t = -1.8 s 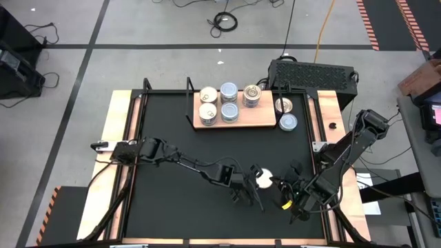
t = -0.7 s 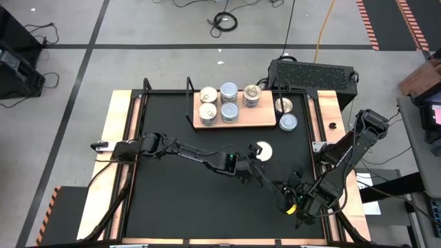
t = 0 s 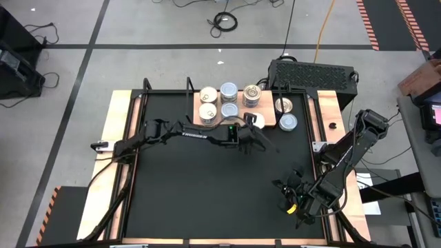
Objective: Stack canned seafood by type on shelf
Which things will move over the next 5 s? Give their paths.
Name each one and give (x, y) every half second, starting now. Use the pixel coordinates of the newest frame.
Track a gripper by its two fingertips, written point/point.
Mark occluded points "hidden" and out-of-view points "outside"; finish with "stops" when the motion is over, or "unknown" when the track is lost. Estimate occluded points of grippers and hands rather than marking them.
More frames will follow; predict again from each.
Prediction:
gold-lidded seafood can: (256, 122) (254, 114) stops
left gripper: (256, 115)/(258, 130) (252, 107)/(256, 122) (252, 106)/(257, 123) (252, 107)/(259, 127) (237, 125)/(242, 140) (222, 142)/(224, 153) (213, 154)/(214, 162) (214, 157)/(214, 165) (214, 159)/(214, 168) stops
right gripper: (272, 183)/(279, 180) (272, 183)/(279, 180) (272, 183)/(279, 180) (272, 183)/(279, 180) (274, 178)/(281, 169) (276, 172)/(283, 159) (278, 162)/(284, 145) (280, 142)/(283, 126) (281, 123)/(282, 107) (280, 113)/(283, 98) (278, 109)/(285, 94)

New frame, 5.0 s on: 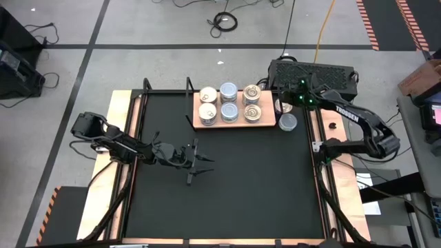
gold-lidded seafood can: (283, 106) (283, 106) (283, 106) (284, 107) (286, 110) (288, 119) (287, 134) (282, 143) stops
blue-silver seafood can: (288, 123) (288, 123) (288, 123) (288, 123) (289, 126) (290, 136) (292, 152) (291, 161) stops
left gripper: (214, 161)/(214, 169) (214, 161)/(214, 169) (214, 161)/(214, 169) (214, 161)/(214, 169) (214, 161)/(214, 169) (215, 162)/(214, 171) (215, 165)/(214, 173) (217, 169)/(216, 178) (248, 160)/(246, 173) (273, 147)/(270, 165) (280, 138)/(277, 159)
right gripper: (278, 109)/(285, 94) (278, 105)/(287, 94) (277, 105)/(288, 96) (277, 105)/(289, 97) (279, 112)/(289, 101) (281, 123)/(288, 110) (282, 141)/(285, 126) (280, 151)/(280, 135) stops

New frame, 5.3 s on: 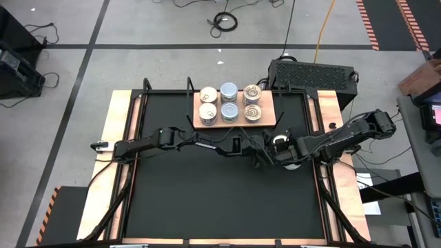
gold-lidded seafood can: (281, 144) (281, 144) (280, 143) (276, 144) (269, 150) (262, 157) (259, 159) (259, 157) (258, 156) (249, 158) (250, 132)
left gripper: (282, 137)/(279, 158) (282, 136)/(280, 155) (281, 136)/(279, 152) (277, 137)/(275, 153) (272, 143)/(268, 159) (266, 150)/(261, 165) (263, 152)/(258, 167) (262, 151)/(257, 166) (261, 149)/(256, 165) (254, 151)/(247, 166) (252, 125)/(249, 140)
right gripper: (281, 152)/(278, 136) (281, 153)/(278, 136) (279, 156)/(277, 137) (276, 159)/(276, 139) (275, 161)/(275, 141) (273, 162)/(275, 143) (272, 163)/(275, 144) (273, 163)/(276, 143) (273, 163)/(277, 143) (283, 168)/(279, 148) (283, 169)/(276, 150)

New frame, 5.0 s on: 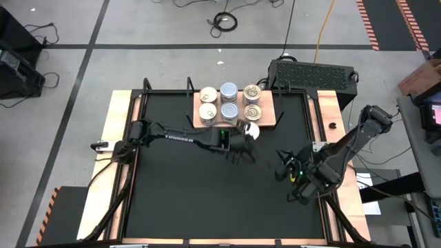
gold-lidded seafood can: (250, 132) (254, 115) (253, 110) stops
blue-silver seafood can: (291, 161) (291, 161) (291, 161) (291, 161) (291, 161) (291, 161) (291, 161) (291, 161) (291, 161) (286, 161) (266, 165)
left gripper: (252, 125)/(249, 140) (254, 108)/(256, 124) (252, 103)/(256, 118) (251, 102)/(256, 119) (249, 101)/(254, 121) (244, 99)/(249, 124) (220, 120)/(220, 141) (231, 144)/(231, 157) (242, 167)/(241, 174) (244, 173)/(242, 179) (242, 174)/(237, 182)
right gripper: (283, 169)/(276, 150) (283, 169)/(275, 152) (283, 169)/(274, 152) (283, 169)/(275, 152) (283, 169)/(275, 152) (283, 169)/(275, 152) (285, 170)/(278, 157) (286, 170)/(281, 155) (287, 170)/(284, 153) (284, 169)/(280, 153) (266, 173)/(262, 158)

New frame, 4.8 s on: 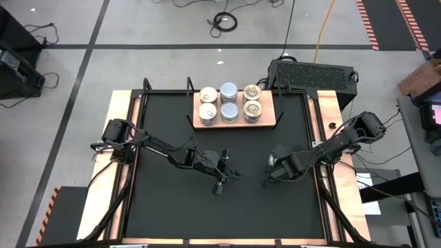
blue-silver seafood can: (278, 161) (247, 171) (239, 173) (238, 173) (238, 171) (237, 169) (236, 166) (234, 156) (234, 139) (233, 120) (231, 111)
left gripper: (244, 174)/(240, 180) (238, 174)/(233, 186) (237, 170)/(229, 188) (239, 168)/(231, 184) (240, 165)/(233, 180) (239, 162)/(232, 177) (239, 159)/(232, 174) (237, 149)/(231, 164) (237, 132)/(232, 147) (234, 113)/(233, 128) (231, 105)/(231, 120)
right gripper: (278, 169)/(274, 154) (249, 179)/(245, 164) (243, 181)/(239, 165) (243, 182)/(241, 165) (244, 182)/(243, 164) (244, 181)/(246, 164) stops

